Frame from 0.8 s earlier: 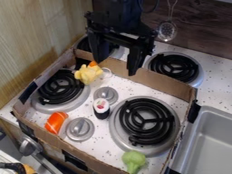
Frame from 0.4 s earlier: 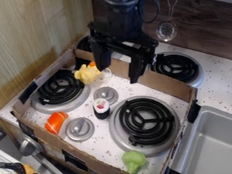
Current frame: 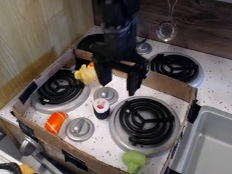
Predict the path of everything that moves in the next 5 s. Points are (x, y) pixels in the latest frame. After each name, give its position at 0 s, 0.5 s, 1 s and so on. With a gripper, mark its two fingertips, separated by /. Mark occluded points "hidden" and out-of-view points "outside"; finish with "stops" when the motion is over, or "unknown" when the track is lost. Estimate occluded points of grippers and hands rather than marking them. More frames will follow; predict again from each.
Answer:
black and white toy sushi roll: (101, 109) (101, 109) (101, 109) (99, 107) (104, 101) (119, 87) (134, 72) (148, 64) (153, 76) (158, 89) (162, 97)
black robot gripper: (104, 85)/(131, 96) (89, 94)/(114, 103) (84, 104)/(108, 114) (87, 107)/(107, 115) (95, 103)/(113, 111) (109, 89)/(129, 97) (123, 75)/(144, 84) (136, 67)/(157, 76) (142, 79)/(162, 87) (147, 91)/(167, 99) (148, 97)/(168, 105)

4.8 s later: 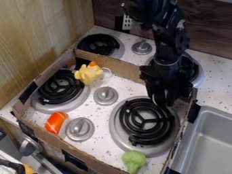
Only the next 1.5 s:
black and white toy sushi roll: (161, 97) (164, 97) (167, 97) (171, 97)
black robot gripper: (151, 99)/(170, 106) (145, 96)/(167, 104) (139, 92)/(164, 101) (133, 89)/(161, 99)

